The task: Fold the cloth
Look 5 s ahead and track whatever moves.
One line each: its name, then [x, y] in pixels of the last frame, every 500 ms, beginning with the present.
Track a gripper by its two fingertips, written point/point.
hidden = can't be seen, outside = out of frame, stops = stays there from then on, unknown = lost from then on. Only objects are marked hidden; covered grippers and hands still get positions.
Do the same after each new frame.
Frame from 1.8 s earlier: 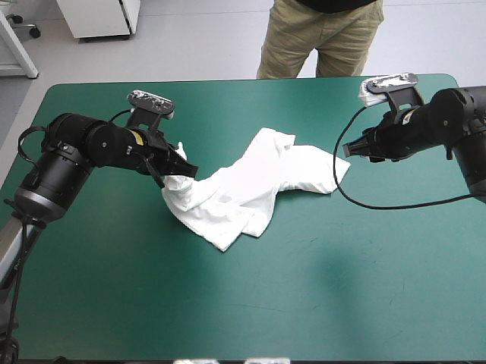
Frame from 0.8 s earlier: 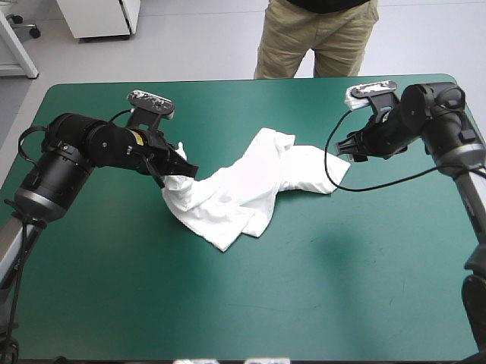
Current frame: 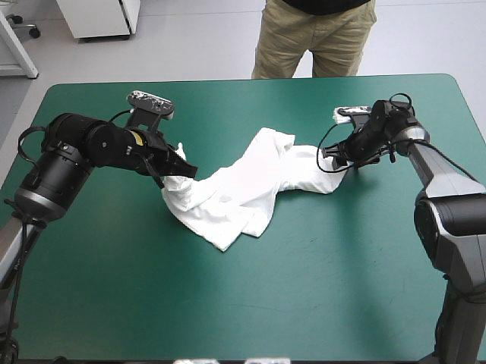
white T-shirt: [248, 186] [248, 185] [247, 169] [238, 141] [240, 184] [243, 226] [243, 230] [244, 220] [242, 216] stops
left gripper: [179, 157]/[181, 159] [177, 155]/[180, 157] [142, 113]/[145, 116] [71, 41]/[77, 44] [23, 71]/[26, 75] [29, 135]/[31, 140] [98, 176]/[103, 179] [144, 171]/[148, 172] [124, 145]/[152, 140] [136, 160]/[161, 157] [174, 258]/[197, 245]
right gripper: [336, 154]/[344, 170] [334, 165]/[336, 167] [347, 140]/[350, 143] [398, 108]/[400, 114] [441, 146]/[444, 153] [438, 186]/[440, 193] [384, 192]/[386, 196] [352, 186]/[354, 189] [358, 144]/[364, 164] [369, 139]/[375, 161] [375, 155]/[381, 175]

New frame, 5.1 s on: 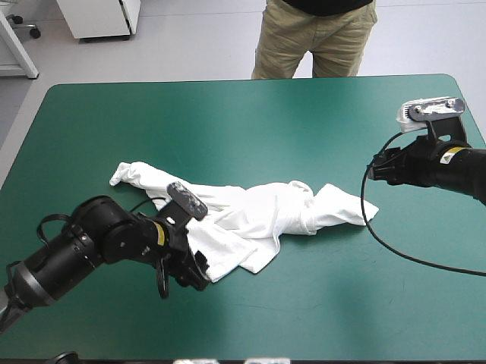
white T-shirt: [242, 216] [242, 216] [242, 216] [243, 215] [243, 215] [243, 215] [243, 213] [244, 203] [251, 146] [255, 147] [256, 216]
left gripper: [182, 278]/[204, 263] [197, 295]/[218, 281] [209, 287]/[230, 279] [202, 258]/[205, 257] [188, 260]/[191, 260] [188, 260]/[191, 260] [186, 252]/[189, 253] [171, 213]/[174, 214] [98, 77]/[102, 80] [30, 0]/[36, 0] outside
right gripper: [377, 158]/[383, 178] [377, 161]/[385, 182] [378, 161]/[385, 182] [380, 167]/[389, 188] [378, 170]/[386, 191] [370, 186]/[377, 205] [362, 198]/[368, 212] [361, 189]/[363, 192] [407, 72]/[409, 78] [444, 0]/[446, 8] outside

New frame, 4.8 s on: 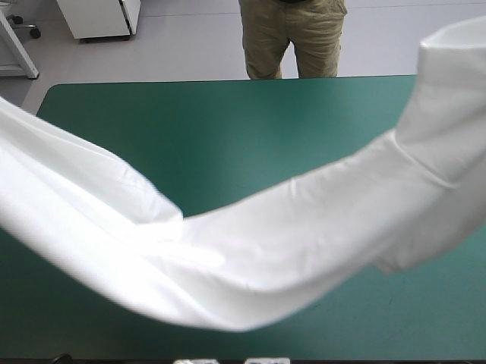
white T-shirt: [257, 224] [254, 200] [252, 182] [253, 187] stops
left gripper: outside outside [143, 56]/[147, 58] [164, 107]/[170, 105] [150, 123]/[170, 110] [149, 230]/[167, 215] [141, 249]/[159, 235] [149, 257]/[166, 243] [154, 256]/[162, 249] stops
right gripper: outside outside [367, 109]/[370, 112] [373, 116]/[376, 122] [387, 80]/[396, 104] [398, 102]/[404, 129] [398, 109]/[404, 137] [397, 110]/[403, 137] [402, 116]/[408, 143] [395, 132]/[401, 157] [381, 155]/[387, 176]

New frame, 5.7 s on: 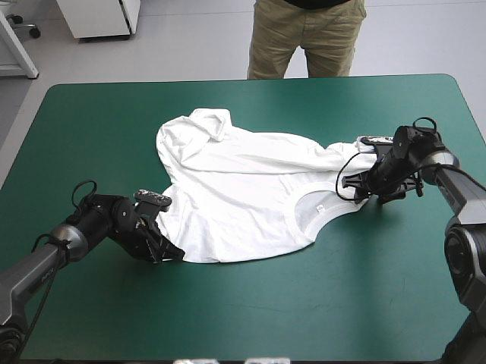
white T-shirt: [253, 187] [253, 187] [258, 180] [275, 159] [260, 95] [251, 156] [267, 180] [268, 211] [269, 213] stops
left gripper: [159, 254]/[162, 253] [159, 254]/[162, 253] [155, 212]/[158, 213] [120, 117]/[125, 120] outside outside [24, 18]/[31, 22] [147, 75]/[150, 77] [147, 91]/[158, 87] [148, 107]/[166, 98] [144, 126]/[163, 113]
right gripper: [361, 186]/[368, 202] [355, 192]/[359, 199] [355, 180]/[357, 183] [382, 121]/[385, 126] outside outside [480, 6]/[482, 12] [342, 50]/[344, 53] [343, 51]/[347, 61] [345, 51]/[351, 69] [354, 56]/[363, 80]

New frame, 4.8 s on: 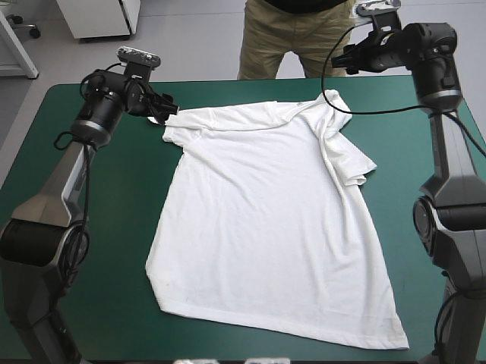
white T-shirt: [270, 217] [270, 217] [270, 217] [270, 217] [270, 217] [270, 217] [270, 217] [270, 217] [269, 216] [267, 208] [263, 169]
left gripper: [148, 116]/[170, 103] [141, 162]/[159, 149] [135, 229]/[152, 213] [137, 268]/[150, 254] [149, 264]/[155, 259] [155, 262]/[158, 261] [156, 262]/[159, 261] [156, 262]/[159, 261] [156, 262]/[159, 261] [157, 249]/[160, 248] [148, 167]/[151, 170]
right gripper: [345, 52]/[352, 73] [361, 81]/[371, 105] [374, 127]/[385, 150] [386, 160]/[398, 184] [398, 171]/[407, 198] [398, 205]/[407, 233] [385, 259]/[395, 285] [380, 288]/[386, 303] [377, 291]/[380, 294] [362, 259]/[364, 262] [369, 174]/[372, 178]

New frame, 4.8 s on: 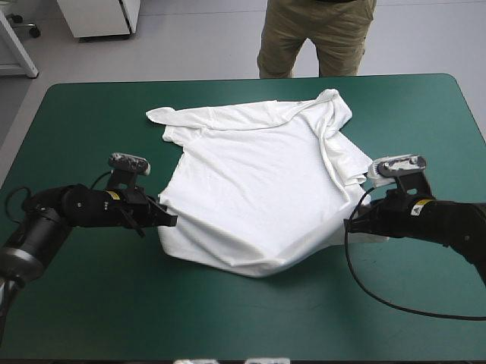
white T-shirt: [264, 184] [262, 146] [257, 144] [263, 177] [261, 167] [247, 67] [253, 118] [250, 160] [248, 177] [247, 190] [246, 202]
left gripper: [159, 203]/[162, 206] [124, 107]/[128, 110] [0, 3]/[2, 7] [0, 11]/[1, 16] [49, 35]/[55, 40] outside [145, 125]/[148, 125] [134, 189]/[138, 189] [132, 213]/[140, 208] [132, 231]/[145, 219] [131, 249]/[150, 231]
right gripper: [360, 210]/[362, 214] [389, 115]/[391, 120] [482, 30]/[484, 37] outside [440, 22]/[443, 30] outside [344, 110]/[346, 113] [355, 198]/[358, 201] [358, 220]/[363, 229] [359, 230]/[367, 246] [361, 241]/[371, 263]

